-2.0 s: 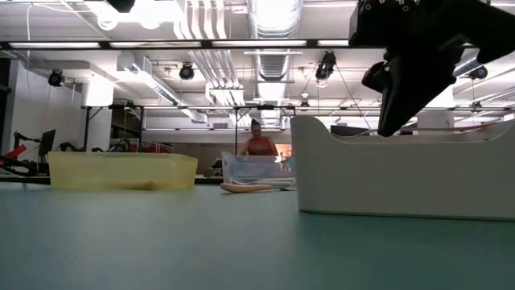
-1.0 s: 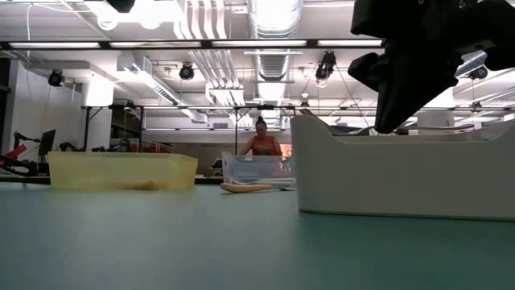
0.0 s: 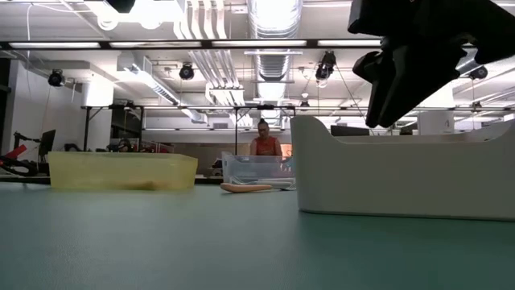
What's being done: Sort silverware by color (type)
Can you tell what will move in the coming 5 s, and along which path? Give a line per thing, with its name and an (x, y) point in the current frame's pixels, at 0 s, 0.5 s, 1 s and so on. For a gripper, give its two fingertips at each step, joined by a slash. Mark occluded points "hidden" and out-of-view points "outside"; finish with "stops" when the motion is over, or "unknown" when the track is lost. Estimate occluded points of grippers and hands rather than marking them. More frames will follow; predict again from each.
orange-handled metal fork: hidden hidden hidden hidden hidden hidden hidden hidden (418, 145) hidden (444, 134)
white plastic bin: (405, 172) (405, 172) (405, 172) (405, 172) (405, 172) (403, 172) (402, 172) (408, 173) (417, 173) (425, 172) (426, 172)
robot's right gripper: (382, 126)/(371, 127) (359, 115)/(354, 118) (365, 135)/(358, 135) (377, 159)/(371, 157) (376, 168)/(371, 165) (379, 178)/(375, 174) (377, 176)/(377, 176) (387, 159)/(387, 159) (411, 149)/(410, 149) (423, 148)/(423, 148) (421, 139)/(420, 139)

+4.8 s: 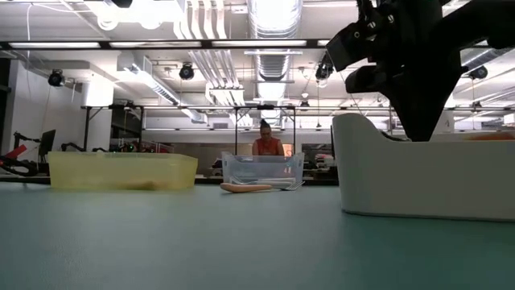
orange-handled metal fork: (444, 141) (443, 123) (441, 105) (436, 109) hidden hidden hidden hidden hidden hidden hidden
robot's left gripper: outside outside outside outside outside outside outside (209, 17)/outside (239, 81)/(251, 72) (250, 147)/(263, 145) (258, 165)/(269, 169)
robot's right gripper: (422, 145)/(422, 145) (417, 111)/(416, 111) (450, 99)/(449, 99) (435, 112)/(434, 112) (432, 112)/(419, 117) (399, 99)/(391, 101) (346, 49)/(343, 51) (348, 23)/(347, 24) (348, 43)/(346, 43) stops

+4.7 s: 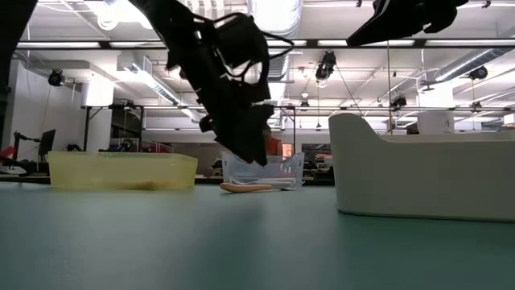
peach-handled metal fork: (260, 188) (260, 188) (260, 188) (261, 188) (262, 188) (259, 166) (252, 127) (238, 61) (250, 55) (255, 54) (257, 54)
robot's left gripper: (251, 159)/(263, 161) (255, 166)/(266, 170) (256, 175)/(266, 178) (253, 188)/(264, 193) (256, 191)/(261, 193) (254, 185)/(256, 186) (255, 126)/(257, 126) (237, 62)/(239, 63) (240, 54)/(243, 55) (252, 57)/(255, 57) (252, 56)/(255, 56)
robot's right gripper: (348, 45)/(347, 45) (347, 42)/(346, 42) (344, 50)/(343, 50) (344, 52)/(343, 52) (344, 53)/(343, 52) (344, 53)/(343, 52) (339, 42)/(339, 43) (334, 42)/(334, 45) (330, 6)/(331, 12) (307, 20)/(311, 32) (283, 34)/(291, 49)

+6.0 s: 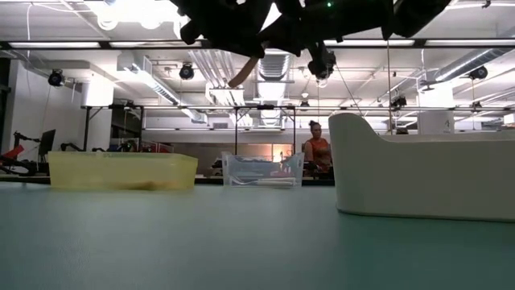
peach-handled metal fork: (257, 53) (275, 61) (293, 69) (307, 76) (307, 76) (307, 76) (289, 87) (259, 106) (242, 139) (225, 171) (218, 184)
robot's left gripper: (256, 52)/(259, 51) (253, 51)/(264, 50) outside (284, 5)/outside (296, 22)/(300, 16) (303, 23)/(303, 23) (296, 33)/(296, 33) (257, 59)/(257, 59) (197, 65)/(197, 65) (187, 80)/(187, 80) (201, 74)/(201, 74)
robot's right gripper: (259, 44)/(259, 45) (274, 58)/(274, 58) (290, 68)/(290, 68) (290, 74)/(290, 74) (289, 73)/(289, 73) (289, 72)/(289, 73) (285, 67)/(288, 70) (286, 57)/(294, 61) (290, 62)/(297, 66) (290, 63)/(297, 66) (263, 67)/(272, 75)

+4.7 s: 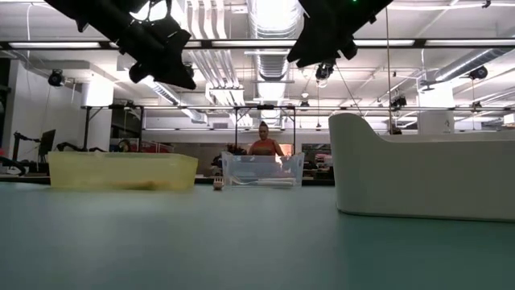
peach-handled metal fork: (218, 184) (218, 184) (218, 184) (218, 184) (219, 184) (220, 184) (226, 185) (239, 187) (247, 188) (247, 188) (255, 177)
robot's left gripper: (193, 87)/(193, 87) (201, 54)/(201, 54) (184, 33)/(184, 33) (164, 20)/(164, 20) stops
robot's right gripper: (289, 62)/(297, 66) (248, 81)/(257, 87) (224, 123)/(240, 129) (208, 157)/(226, 160) (211, 177)/(229, 177) (216, 187)/(234, 186) (221, 188)/(229, 188) (269, 190)/(274, 189) (265, 186)/(275, 184) (242, 189)/(253, 189) (251, 189)/(253, 189)

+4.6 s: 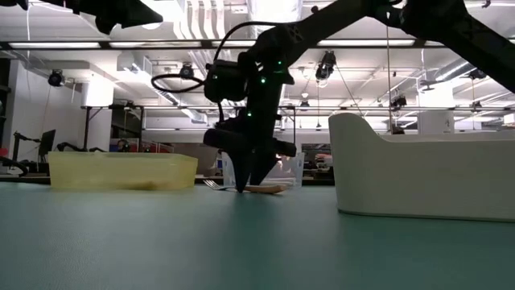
peach-handled metal fork: (247, 188) (257, 174) (198, 120) (165, 115) (157, 128) (150, 144) (141, 169) (135, 184) stops
robot's left gripper: (163, 20)/(163, 20) (161, 13)/(161, 13) outside outside outside outside outside outside outside outside (302, 26)/(302, 26)
robot's right gripper: (243, 194)/(253, 193) (261, 179)/(263, 179) (196, 103)/(198, 104) (163, 109)/(165, 109) (157, 128)/(158, 128) (155, 130)/(161, 130) (161, 110)/(165, 111) (184, 65)/(185, 67) (265, 45)/(265, 47) (333, 53)/(331, 55) (357, 47)/(355, 49)

